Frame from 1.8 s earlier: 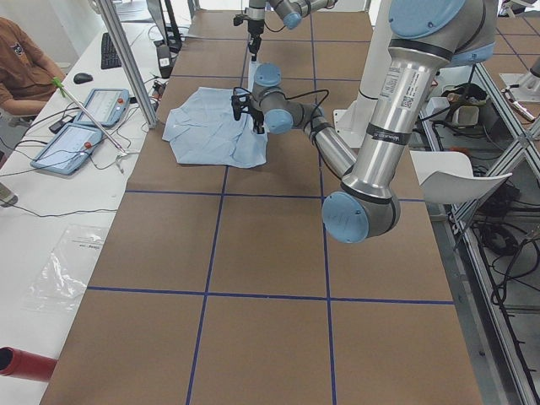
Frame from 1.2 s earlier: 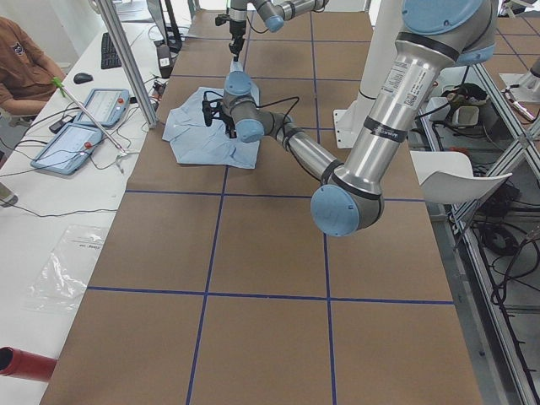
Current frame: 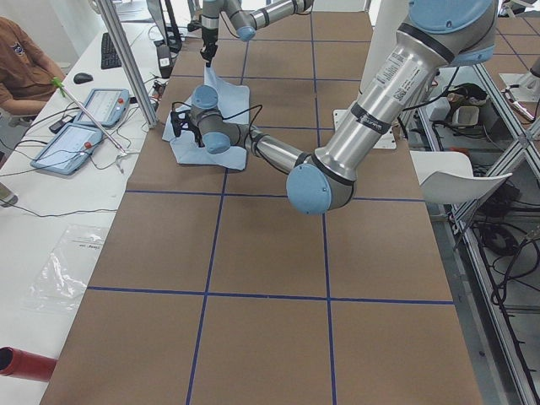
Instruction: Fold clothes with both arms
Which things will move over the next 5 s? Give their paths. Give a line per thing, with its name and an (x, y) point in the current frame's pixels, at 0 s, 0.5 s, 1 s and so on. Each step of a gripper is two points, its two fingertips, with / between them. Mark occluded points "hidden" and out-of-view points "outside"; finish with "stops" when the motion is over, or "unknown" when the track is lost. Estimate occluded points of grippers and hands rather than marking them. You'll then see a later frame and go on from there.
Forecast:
light blue shirt: (211, 124) (211, 124) (210, 124) (210, 125) (210, 126) (210, 126) (210, 127) (210, 127) (210, 127) (210, 127) (228, 118)
robot's left gripper: (198, 141)/(198, 141) (193, 140)/(193, 140) (190, 139)/(190, 139) (187, 143)/(187, 142) (186, 143)/(186, 143) (186, 149)/(183, 137) stops
robot's right gripper: (210, 67)/(210, 67) (206, 70)/(206, 70) (206, 70)/(206, 70) (205, 71)/(205, 71) (205, 71)/(205, 71) (204, 75)/(209, 70) (222, 81)/(227, 75) (236, 90)/(240, 84) (241, 93)/(243, 88) (241, 88)/(241, 87) (251, 82)/(251, 82)

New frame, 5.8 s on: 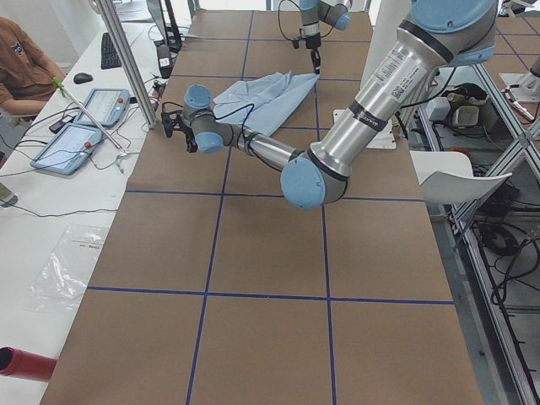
light blue shirt: (257, 104) (272, 103) (286, 103) (286, 104) (286, 104) (286, 104) (282, 106) (273, 110) (264, 115) (257, 117) (253, 119)
robot's left gripper: (189, 150)/(185, 132) (192, 149)/(188, 130) (215, 139)/(211, 119) (258, 135)/(253, 119) (269, 143)/(265, 129) (269, 142)/(266, 133) (267, 135)/(267, 135) (246, 135)/(246, 134) (211, 131)/(211, 131) (195, 136)/(195, 136) (195, 135)/(194, 132)
robot's right gripper: (316, 74)/(316, 74) (347, 77)/(346, 76) (316, 67)/(313, 66) (289, 52)/(288, 50) (285, 52)/(285, 50) (285, 51)/(284, 50) (284, 51)/(283, 49) (282, 50)/(282, 48) (278, 49)/(278, 47) (276, 49)/(277, 47) (273, 51)/(274, 48)

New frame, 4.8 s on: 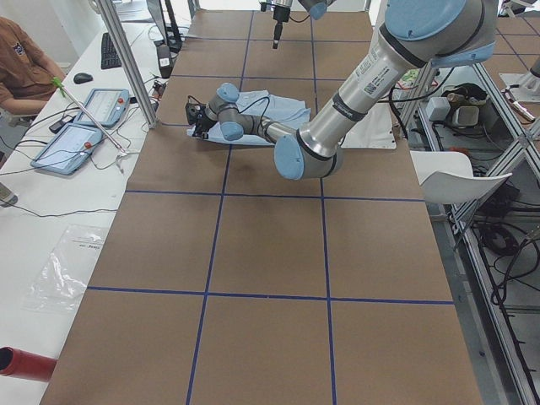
robot's left gripper: (195, 136)/(195, 136) (194, 136)/(192, 124) (207, 143)/(206, 124) (214, 144)/(212, 124) stops
robot's right gripper: (275, 49)/(276, 47) (274, 58)/(274, 55) (283, 82)/(281, 75) (294, 108)/(289, 97) (296, 118)/(290, 105) (299, 118)/(292, 106) (294, 115)/(288, 102) (289, 99)/(282, 86) (288, 87)/(281, 75) (271, 92)/(266, 79) (255, 108)/(250, 95)

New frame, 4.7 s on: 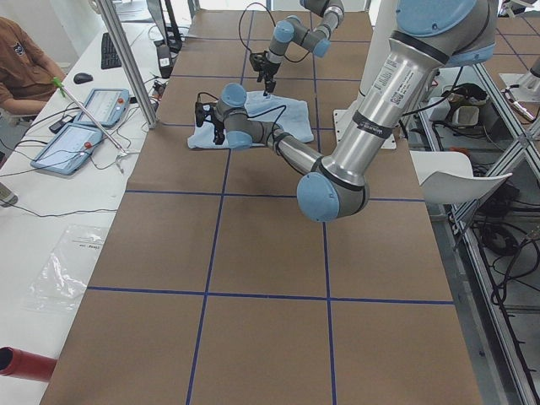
robot's left gripper: (215, 141)/(214, 121) (215, 143)/(214, 122) (216, 143)/(214, 123) (216, 144)/(214, 124) (217, 142)/(215, 122) (218, 140)/(217, 120) (238, 133)/(234, 113) (282, 126)/(275, 109) (316, 134)/(307, 119) (318, 144)/(310, 131) (315, 143)/(309, 133)
robot's right gripper: (265, 95)/(260, 83) (251, 113)/(246, 100) (245, 114)/(240, 100) (244, 113)/(239, 100) (238, 101)/(233, 88) (236, 81)/(230, 69) (248, 73)/(242, 63) (263, 68)/(259, 61) (268, 67)/(265, 60) stops

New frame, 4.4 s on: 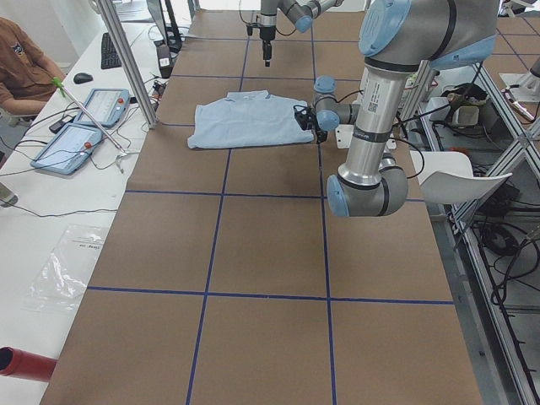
robot's left gripper: (318, 143)/(310, 130) (316, 143)/(309, 133) (313, 142)/(308, 134) (310, 142)/(305, 133) (312, 143)/(304, 130) (312, 143)/(304, 131) (310, 142)/(305, 134) (308, 137)/(307, 134) (304, 133)/(304, 133) stops
robot's right gripper: (268, 67)/(266, 61) (268, 67)/(265, 61) (268, 67)/(265, 61) (267, 67)/(265, 61) (267, 67)/(265, 61) (267, 67)/(265, 61) (267, 67)/(265, 61) (267, 67)/(265, 61) (269, 68)/(267, 62) (281, 84)/(284, 78) (294, 100)/(303, 94)

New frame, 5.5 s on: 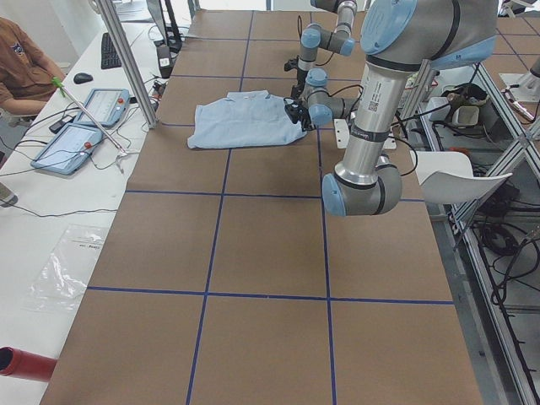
light blue shirt: (250, 121) (250, 121) (250, 121) (250, 121) (250, 121) (250, 121) (261, 120) (272, 120) (276, 120) (273, 121) (267, 122)
robot's left gripper: (303, 131)/(303, 131) (303, 130)/(303, 130) (303, 130)/(303, 130) (303, 131)/(303, 130) (303, 131)/(302, 130) (302, 130)/(302, 130) (304, 123)/(304, 123) (318, 114)/(318, 114) (331, 110)/(331, 109) (313, 106)/(313, 106) (273, 107)/(273, 106)
robot's right gripper: (296, 105)/(306, 98) (296, 108)/(306, 100) (299, 110)/(308, 102) (300, 110)/(307, 105) (301, 110)/(305, 107) (301, 108)/(302, 108) (304, 105)/(304, 105) (326, 99)/(327, 99) (329, 90)/(329, 90) (306, 88)/(306, 88) (282, 89)/(283, 89)

